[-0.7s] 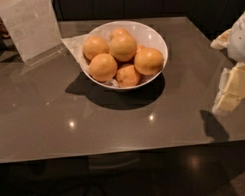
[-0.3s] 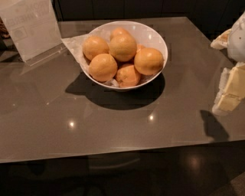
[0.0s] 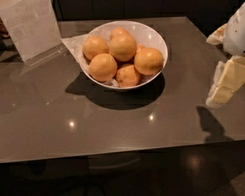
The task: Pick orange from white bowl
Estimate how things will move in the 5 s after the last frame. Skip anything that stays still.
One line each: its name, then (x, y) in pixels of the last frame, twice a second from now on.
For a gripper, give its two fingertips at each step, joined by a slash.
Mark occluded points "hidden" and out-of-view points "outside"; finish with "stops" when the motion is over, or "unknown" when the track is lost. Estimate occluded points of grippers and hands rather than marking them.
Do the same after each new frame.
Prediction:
orange: (149, 61) (149, 61) (149, 61) (149, 61) (149, 61) (149, 61) (149, 61) (149, 61) (148, 61) (151, 60) (161, 56)
robot gripper: (211, 104)/(207, 41) (189, 83)/(187, 29) (176, 74)/(174, 25) (167, 70)/(166, 24) (155, 74)/(155, 34) (150, 77)/(153, 41) (146, 79)/(150, 46) (145, 77)/(148, 51) (145, 75)/(148, 52) (148, 75)/(151, 51) (158, 73)/(161, 45)

